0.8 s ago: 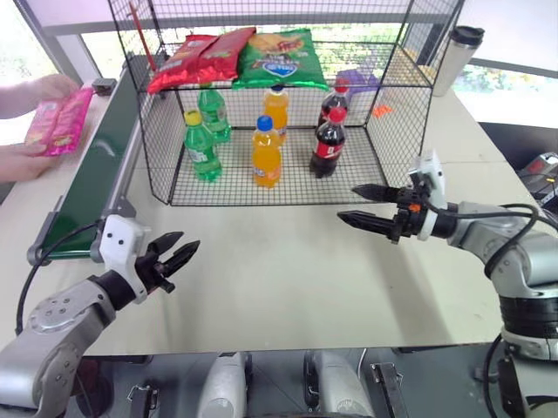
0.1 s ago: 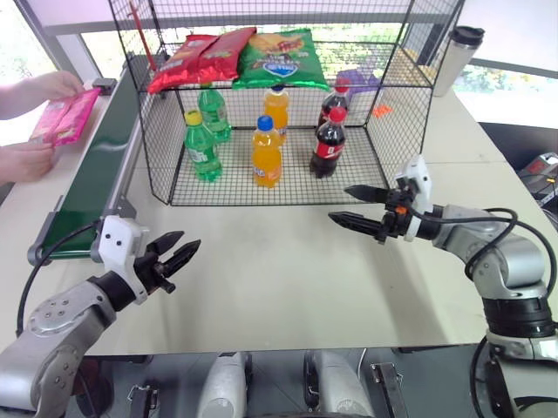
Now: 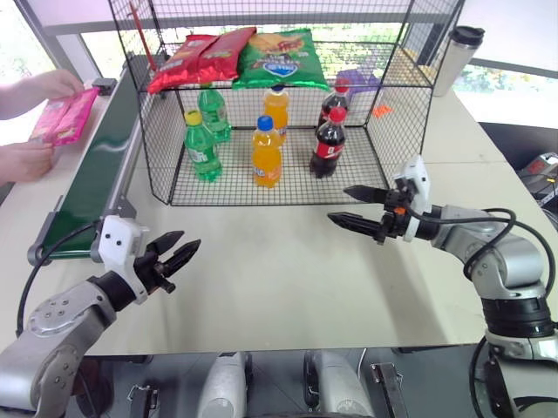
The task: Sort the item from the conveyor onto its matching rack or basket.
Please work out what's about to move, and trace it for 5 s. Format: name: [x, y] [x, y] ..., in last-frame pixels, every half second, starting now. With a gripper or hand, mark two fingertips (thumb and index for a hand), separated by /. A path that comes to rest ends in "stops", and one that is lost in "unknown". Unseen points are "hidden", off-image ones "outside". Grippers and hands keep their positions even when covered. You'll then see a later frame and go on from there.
pink chip bag: [65, 118] [66, 90] [107, 76] [128, 88] [115, 115] [98, 147] [82, 180] [68, 221] [54, 233] [21, 198] [56, 123]
left gripper: [185, 231]/[201, 239] [184, 224]/[201, 232] [183, 221]/[200, 228] [183, 223]/[200, 231] [145, 232]/[163, 242] [82, 242]/[101, 256] [32, 250]/[52, 267] [32, 253]/[48, 268] [28, 253]/[35, 263] outside outside
right gripper: [343, 190]/[327, 215] [341, 189]/[324, 213] [339, 187]/[321, 211] [334, 187]/[317, 212] [320, 186]/[306, 214] [300, 182]/[291, 216] [284, 179]/[279, 218] [284, 178]/[277, 217] [285, 177]/[277, 216] [285, 170]/[277, 207] [286, 144]/[274, 177]
hand on the left: [53, 145]/[54, 153] [52, 112]/[55, 119] [94, 97]/[101, 95] [74, 113]/[86, 108] outside outside outside outside outside outside outside
hand on the right: [74, 93]/[85, 89] [75, 69]/[87, 63] [115, 52]/[124, 45] outside outside outside outside outside outside outside outside

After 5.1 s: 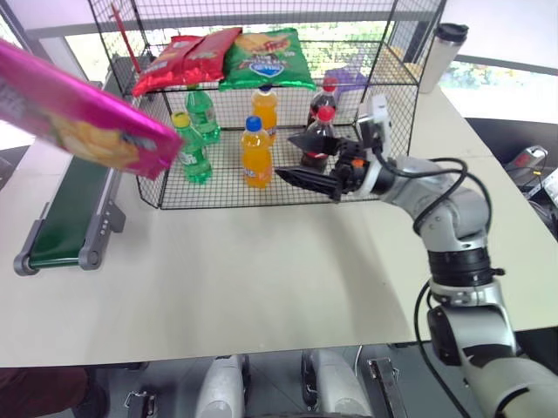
pink chip bag: [68, 108] [134, 86] [156, 81] [223, 72] [381, 30] [374, 43] [364, 46] [366, 52] [362, 57] [356, 58] [351, 59]
left gripper: outside [119, 50]/[125, 60] [121, 51]/[127, 60] [100, 94]/[114, 105] [173, 157]/[183, 165] [210, 186]/[222, 192] [221, 203]/[235, 207] [225, 204]/[239, 209] [229, 205]/[243, 210] stops
right gripper: [287, 138]/[274, 170] [248, 131]/[232, 174] [235, 123]/[228, 140] [284, 103]/[280, 113] [403, 34]/[400, 44] [399, 38]/[397, 46] [382, 43]/[380, 51] [378, 53]/[376, 62] [377, 61]/[369, 77] [377, 67]/[358, 89] [378, 74]/[351, 96]

